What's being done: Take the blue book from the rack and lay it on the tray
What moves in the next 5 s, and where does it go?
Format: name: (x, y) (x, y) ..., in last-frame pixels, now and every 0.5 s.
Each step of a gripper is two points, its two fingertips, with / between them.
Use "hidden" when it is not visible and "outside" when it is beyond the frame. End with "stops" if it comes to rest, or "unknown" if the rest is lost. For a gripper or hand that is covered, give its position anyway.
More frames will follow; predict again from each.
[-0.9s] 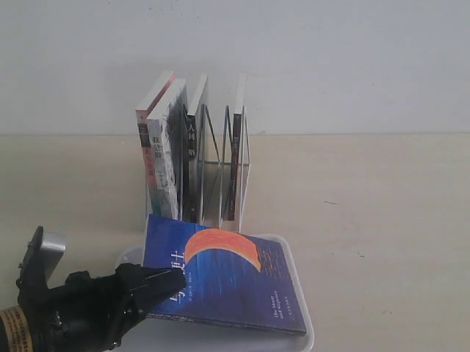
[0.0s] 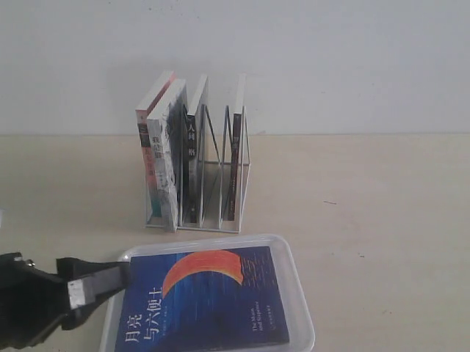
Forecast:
black robot gripper: (128, 274)/(125, 271) (44, 248)/(41, 245) (43, 249)/(40, 246) (46, 271)/(43, 268) (39, 266)/(34, 262) (7, 250)/(3, 247) outside outside outside outside outside

